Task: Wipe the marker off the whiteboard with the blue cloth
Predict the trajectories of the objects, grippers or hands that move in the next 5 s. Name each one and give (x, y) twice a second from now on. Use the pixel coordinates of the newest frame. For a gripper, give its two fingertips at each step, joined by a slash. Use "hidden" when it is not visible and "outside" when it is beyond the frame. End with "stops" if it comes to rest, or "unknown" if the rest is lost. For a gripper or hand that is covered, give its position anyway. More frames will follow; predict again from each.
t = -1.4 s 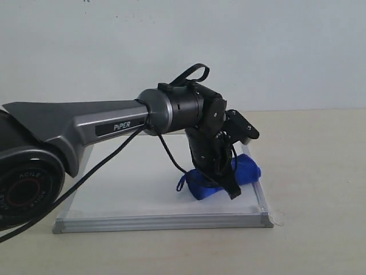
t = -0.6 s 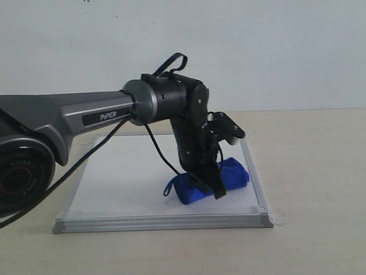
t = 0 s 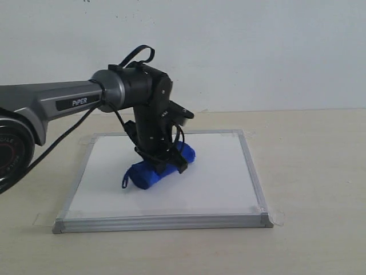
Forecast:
rolled blue cloth: (162, 166) (199, 158) (235, 150) (267, 144) (276, 147) (275, 151) (275, 156) (273, 158) (270, 159) (270, 162) (269, 166)
robot's left gripper: (155, 169)/(163, 175) (156, 176)/(163, 181) (232, 185)/(241, 184) (279, 147)/(289, 144) (278, 154)/(287, 149) (280, 163)/(289, 157) (280, 167)/(289, 161) (269, 162)/(278, 155) (273, 168)/(282, 162) stops

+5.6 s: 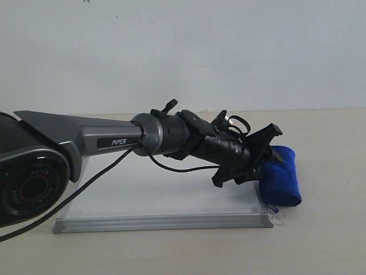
robot's left gripper: (268, 176)/(288, 160) (260, 155)/(283, 145) (248, 164)/(251, 163) (234, 189)/(236, 190) (181, 272)/(183, 274) (108, 177)/(110, 179) outside outside outside outside outside

